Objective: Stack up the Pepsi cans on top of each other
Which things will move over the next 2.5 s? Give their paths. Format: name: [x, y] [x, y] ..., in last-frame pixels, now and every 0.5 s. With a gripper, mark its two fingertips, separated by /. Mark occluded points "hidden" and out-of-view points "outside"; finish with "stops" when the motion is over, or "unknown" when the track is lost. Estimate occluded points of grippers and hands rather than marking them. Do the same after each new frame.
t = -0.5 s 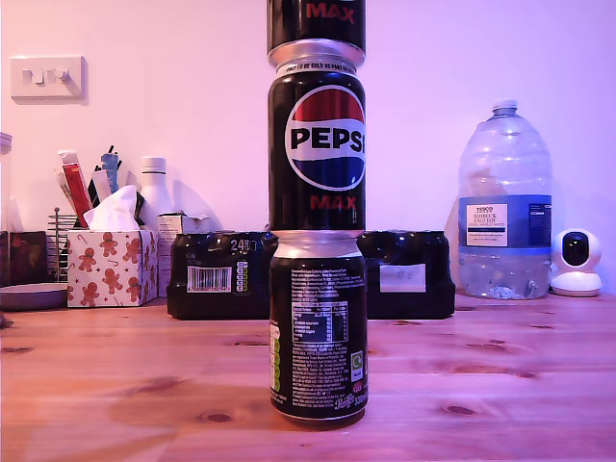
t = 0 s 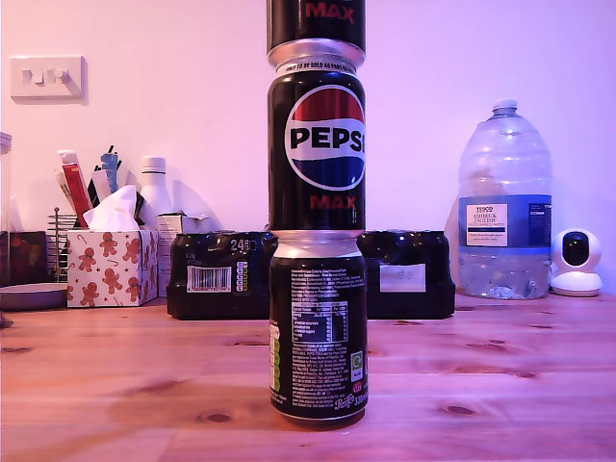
black robot gripper: outside outside outside outside [77, 19]/[80, 10] [39, 64]/[43, 53]

